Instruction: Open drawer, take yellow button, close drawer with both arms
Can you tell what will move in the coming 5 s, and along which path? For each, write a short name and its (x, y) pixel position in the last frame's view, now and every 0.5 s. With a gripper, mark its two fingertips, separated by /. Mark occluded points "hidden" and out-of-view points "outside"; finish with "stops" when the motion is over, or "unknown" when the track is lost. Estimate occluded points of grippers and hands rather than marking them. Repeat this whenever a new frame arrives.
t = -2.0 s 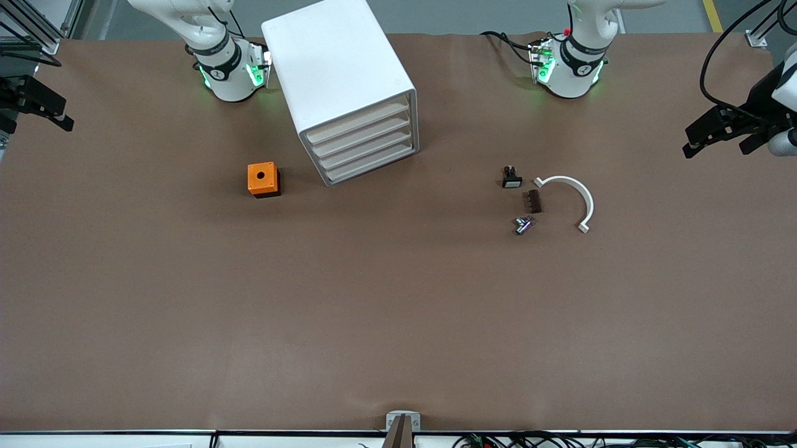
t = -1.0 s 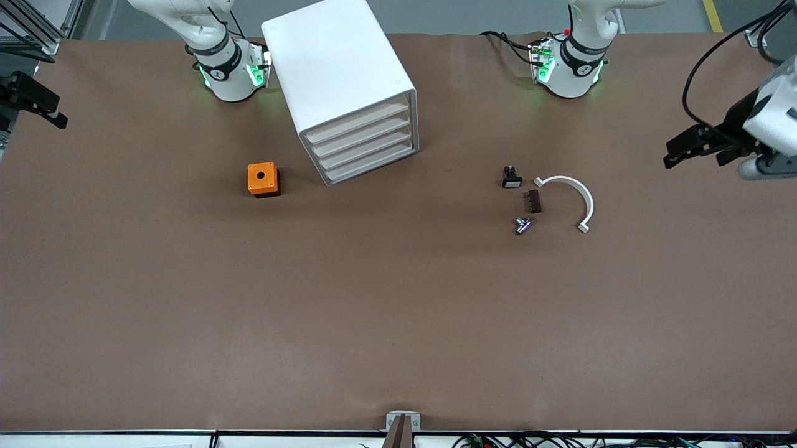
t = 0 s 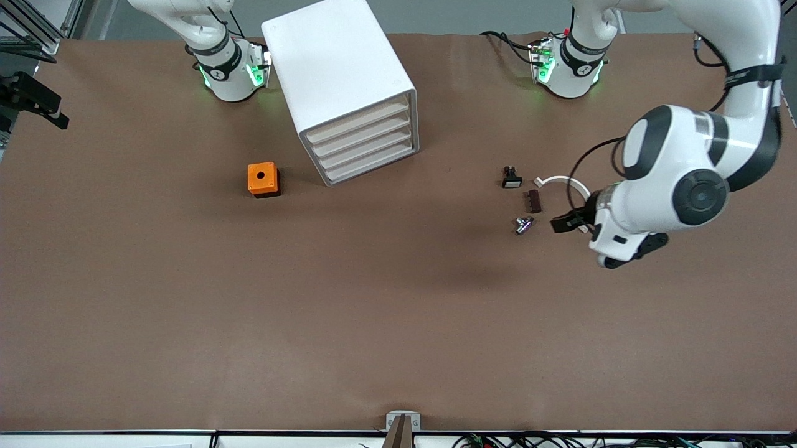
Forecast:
white top drawer: (336, 70) (336, 70) (336, 70) (336, 70) (336, 70) (336, 70) (336, 70) (336, 70) (336, 70) (339, 76) (343, 85)
robot's left gripper: (559, 222)/(595, 206) (496, 212)/(521, 182) (466, 209)/(476, 173) (441, 183)/(444, 150) (420, 160)/(423, 131) (406, 145)/(408, 123) (396, 133)/(397, 116) (387, 120)/(388, 103) (384, 112)/(385, 101) (383, 106)/(383, 102) (387, 113)/(387, 109)

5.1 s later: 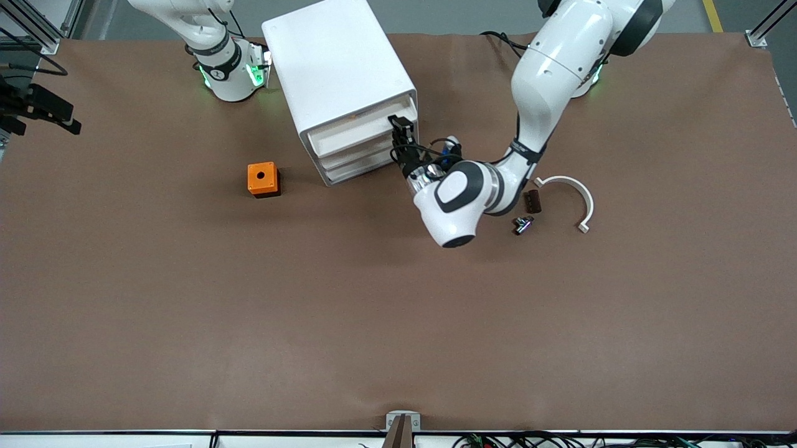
white top drawer: (344, 87) (353, 106) (362, 124) stops
robot's left gripper: (391, 120)/(391, 116) (406, 147)/(406, 143) (416, 162)/(416, 157) (420, 169)/(420, 159) (427, 188)/(433, 161) (443, 199)/(459, 167) (456, 216)/(482, 189) (470, 254)/(498, 230) (477, 269)/(507, 247) (469, 277)/(500, 257) (463, 280)/(495, 261)
robot's right gripper: (27, 131)/(79, 130) (53, 171)/(100, 170) (58, 184)/(104, 185) (113, 174)/(156, 185) (199, 151)/(240, 166) (273, 140)/(311, 159) (322, 129)/(358, 147) (359, 123)/(392, 140) (366, 131)/(397, 148) (371, 133)/(403, 150) (375, 138)/(403, 153)

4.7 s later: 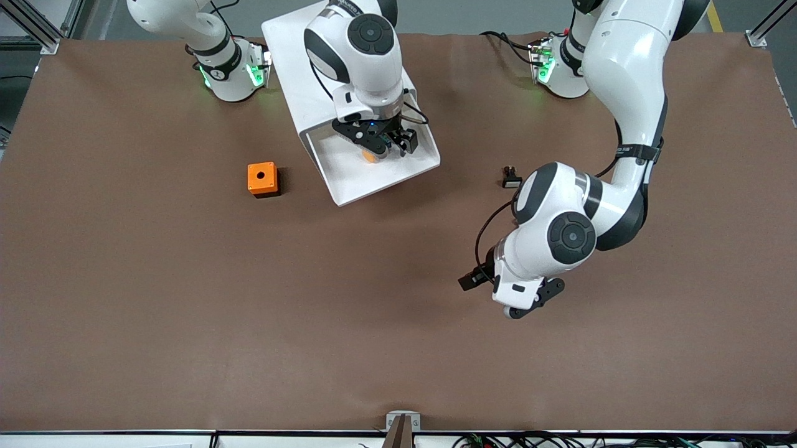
white top drawer: (362, 128) (362, 128) (362, 128) (362, 128) (362, 128) (362, 128) (362, 127) (359, 123) (353, 109) (343, 85) (338, 72)
yellow push button: (379, 146) (379, 147) (381, 149) (377, 154) (365, 163) (340, 179) (286, 213) (233, 246) (187, 262) (153, 257) (139, 257)
robot's left gripper: (466, 281)/(498, 262) (463, 277)/(496, 258) (446, 255)/(480, 239) (439, 247)/(473, 233) (440, 248)/(474, 233) (420, 230)/(455, 218) (398, 208)/(434, 200) (386, 195)/(422, 189) (372, 178)/(408, 175) (356, 156)/(392, 156) (351, 147)/(386, 148)
robot's right gripper: (373, 135)/(403, 152) (375, 140)/(401, 154) (373, 142)/(399, 157) (381, 146)/(394, 153) (381, 152)/(395, 160) (342, 172)/(357, 179) (289, 214)/(306, 219) (249, 247)/(265, 250) (181, 261)/(196, 262) (146, 257)/(160, 257) (136, 253)/(150, 252)

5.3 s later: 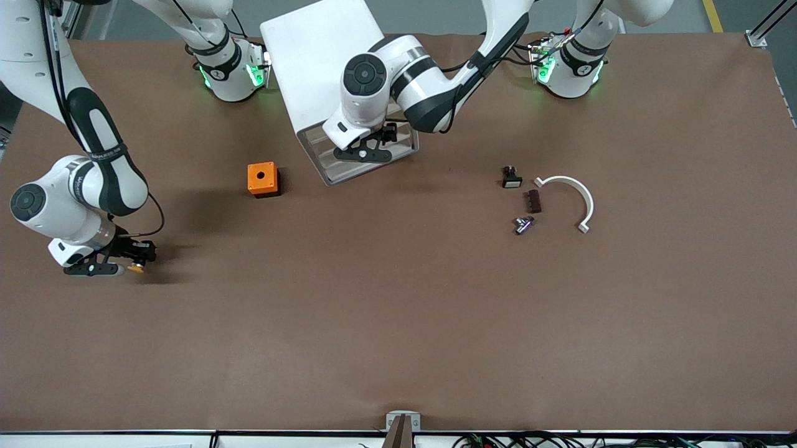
robot's left gripper: (346, 139)/(381, 141) (349, 143)/(383, 145) (388, 200)/(425, 194) (450, 236)/(485, 222) (473, 228)/(511, 219) (536, 217)/(576, 221) (602, 219)/(643, 221) (658, 208)/(702, 207) (662, 206)/(708, 204) (665, 206)/(711, 204) (682, 188)/(730, 186)
robot's right gripper: (138, 257)/(151, 257) (142, 261)/(155, 261) (129, 260)/(159, 260) (96, 250)/(130, 249) (74, 204)/(116, 205) (53, 181)/(100, 180) (45, 169)/(93, 169) (50, 166)/(97, 167) (44, 163)/(92, 164) (41, 159)/(91, 160) (38, 134)/(87, 135)

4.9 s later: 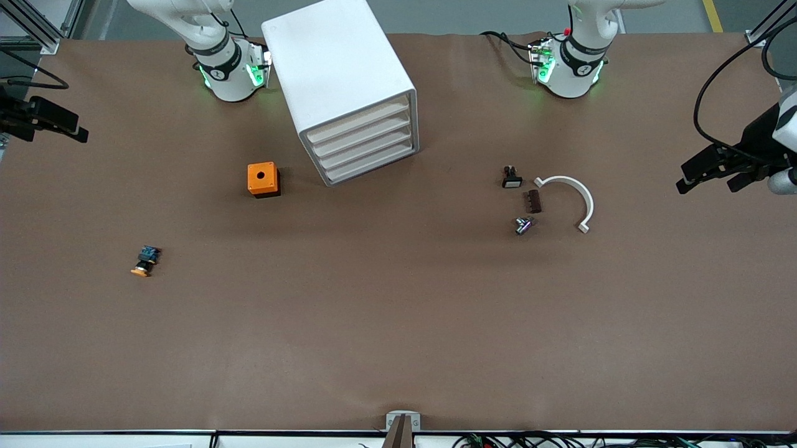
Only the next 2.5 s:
robot's left gripper: (681, 190)/(728, 189) (681, 179)/(730, 178) (679, 176)/(727, 175) (669, 159)/(716, 158) (669, 151)/(718, 152) (670, 152)/(719, 152)

